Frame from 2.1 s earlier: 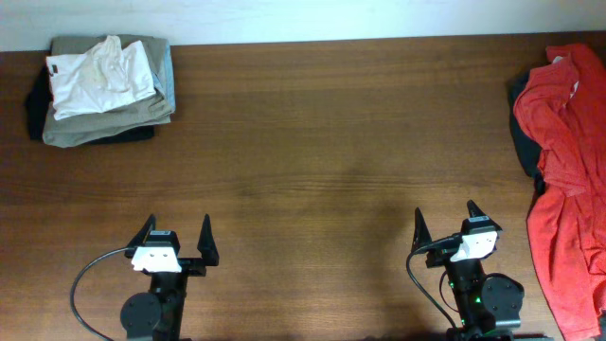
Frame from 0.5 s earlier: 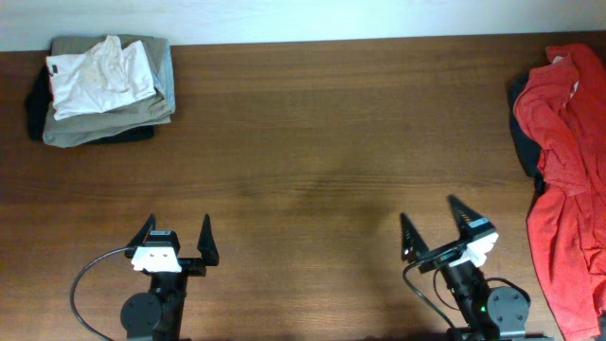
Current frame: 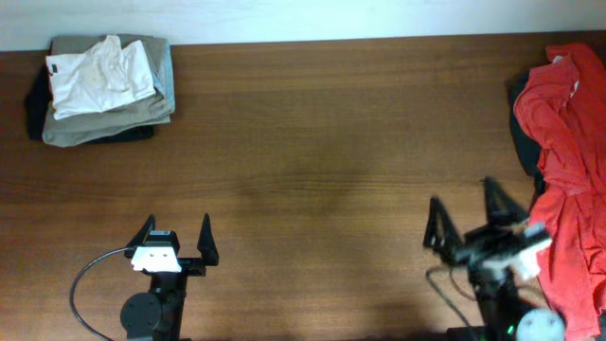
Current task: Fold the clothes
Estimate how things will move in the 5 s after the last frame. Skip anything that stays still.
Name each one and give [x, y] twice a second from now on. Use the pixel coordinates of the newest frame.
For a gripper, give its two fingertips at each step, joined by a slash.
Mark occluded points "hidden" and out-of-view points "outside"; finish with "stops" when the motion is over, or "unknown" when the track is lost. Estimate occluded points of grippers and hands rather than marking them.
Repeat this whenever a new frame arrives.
red T-shirt: [571, 185] [571, 185] [571, 185] [571, 185] [571, 185] [571, 183] [546, 178] [420, 170] [319, 170] stops
robot's left gripper: [154, 217]/[205, 217] [154, 217]/[205, 217] [154, 217]/[205, 217] [154, 217]/[205, 217] [154, 217]/[205, 217] [154, 217]/[205, 217] [154, 217]/[205, 217] [154, 217]/[205, 217] [154, 217]/[205, 217] [152, 217]/[203, 216] [154, 198]/[206, 203]
robot's right gripper: [438, 190]/[489, 173] [498, 65]/[555, 76] [561, 138]/outside [540, 159]/[577, 170] [542, 164]/[563, 171] [553, 167]/[553, 167] [532, 69]/[533, 69] [189, 148]/[193, 146] [260, 112]/[305, 102] [336, 136]/[377, 138] [305, 181]/[357, 170]

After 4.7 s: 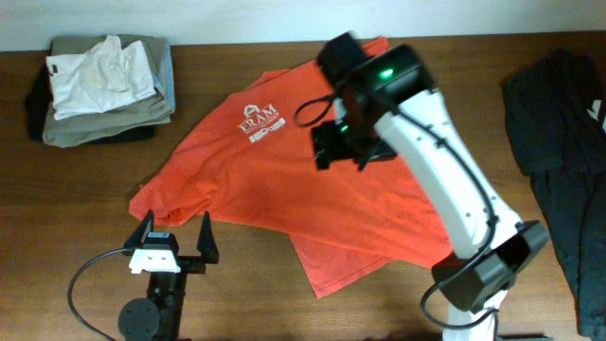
robot's left gripper: [153, 212]/[205, 214] [126, 170]/[176, 168] [116, 201]/[156, 180] [116, 209]/[151, 190] [122, 210]/[146, 197] stops
robot's right gripper: [322, 166]/[365, 159] [327, 163]/[379, 158] [332, 190]/[380, 184] [304, 237]/[349, 229] [295, 260]/[340, 252] [292, 296]/[335, 286] [294, 293]/[335, 284] [311, 289]/[324, 287] [293, 294]/[324, 284] [299, 294]/[322, 287] [313, 290]/[313, 290]

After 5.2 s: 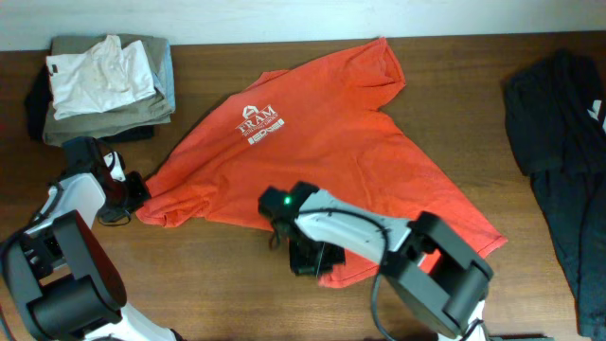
red T-shirt: [320, 169] [314, 152] [289, 201] [317, 199] [321, 161] [325, 123] [332, 149] [341, 188] stops
robot's left gripper: [140, 199]/[140, 199] [148, 152]/[148, 152] [89, 147]/[89, 147] [77, 69]/[77, 69] outside [172, 134]/[172, 134] [165, 188]/[165, 188] [187, 259]/[187, 259] [179, 205]/[179, 205] [216, 188]/[216, 188] [208, 180]/[209, 179]
robot's right gripper: [323, 277]/[324, 277] [378, 182]/[378, 182] [516, 154]/[516, 154] [515, 78]/[515, 78] outside [494, 112]/[495, 112] [509, 189]/[509, 190] [514, 257]/[515, 258] [497, 252]/[497, 252] [511, 255]/[512, 255] [496, 249]/[498, 252]

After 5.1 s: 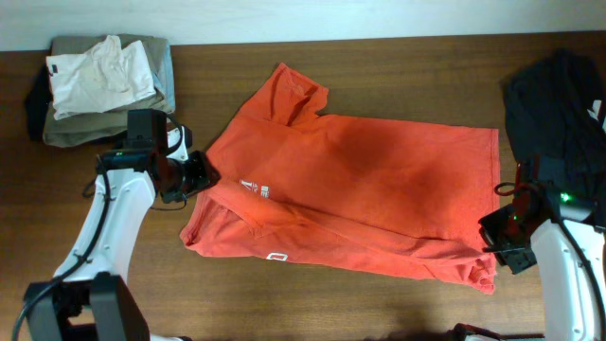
robot's left gripper: [202, 182]/[216, 176] [221, 204]/[242, 196] [241, 232]/[256, 226] [247, 231]/[259, 226] [253, 227]/[253, 227] [263, 189]/[263, 189] [241, 198]/[279, 188] [235, 234]/[274, 216] [255, 214]/[264, 210] [265, 182]/[272, 179] [237, 207]/[267, 196]
robot's right gripper: [495, 248]/[499, 253] [483, 236]/[494, 249] [481, 233]/[492, 246] [481, 233]/[492, 246] [480, 230]/[494, 246] [480, 229]/[494, 245] [478, 224]/[497, 245] [478, 225]/[497, 246] [477, 226]/[496, 248] [468, 234]/[486, 253] [465, 232]/[483, 251]

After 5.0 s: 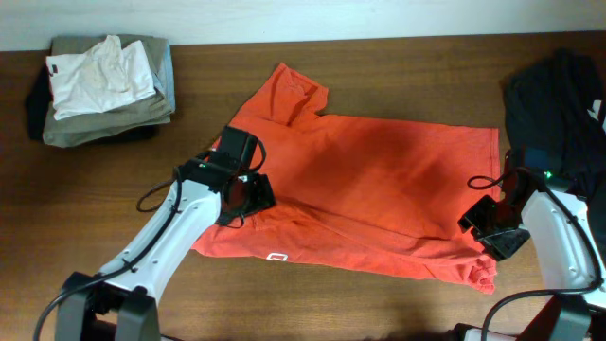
robot's left gripper: [237, 209]/[268, 198] [254, 222]/[267, 217] [265, 195]/[268, 194] [255, 185]/[277, 179] [237, 229]/[275, 219] [253, 220]/[270, 216] [228, 226]/[249, 220] [249, 223]/[270, 218] [242, 227]/[263, 222] [253, 224]/[253, 224] [254, 220]/[254, 220]
robot's right gripper: [465, 232]/[483, 250] [463, 233]/[482, 251] [463, 233]/[483, 251] [460, 232]/[481, 251] [458, 237]/[481, 257] [460, 238]/[479, 255] [460, 238]/[480, 255] [459, 238]/[480, 256] [459, 238]/[480, 256] [464, 236]/[483, 255] [451, 253]/[468, 273]

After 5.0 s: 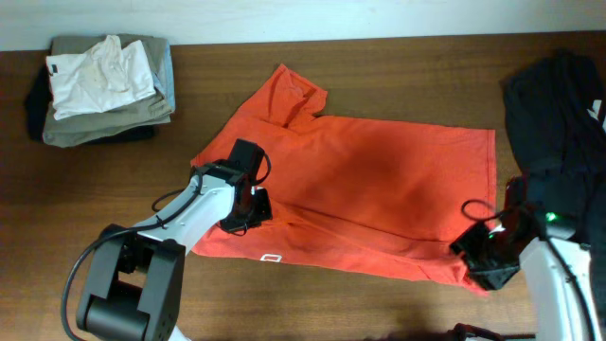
red T-shirt: [341, 189] [341, 189] [341, 189] [341, 188] [341, 185] [336, 182] [323, 179] [309, 176] [295, 177] [299, 178] [309, 179]
robot's left gripper: [254, 220]/[254, 220] [254, 220]/[254, 220] [254, 220]/[254, 220] [258, 207]/[258, 207] [264, 168]/[264, 168] [227, 161]/[267, 155] [237, 205]/[240, 205] [213, 199]/[213, 199] [187, 202]/[187, 202] [182, 203]/[182, 203] [165, 167]/[185, 154]
robot's right gripper: [451, 253]/[468, 273] [447, 254]/[450, 258] [445, 252]/[456, 267] [454, 239]/[455, 239] [464, 223]/[464, 223] [464, 203]/[486, 227] [448, 251]/[448, 251] [450, 226]/[451, 227] [433, 216]/[433, 216] [440, 222]/[440, 222] [466, 180]/[488, 193]

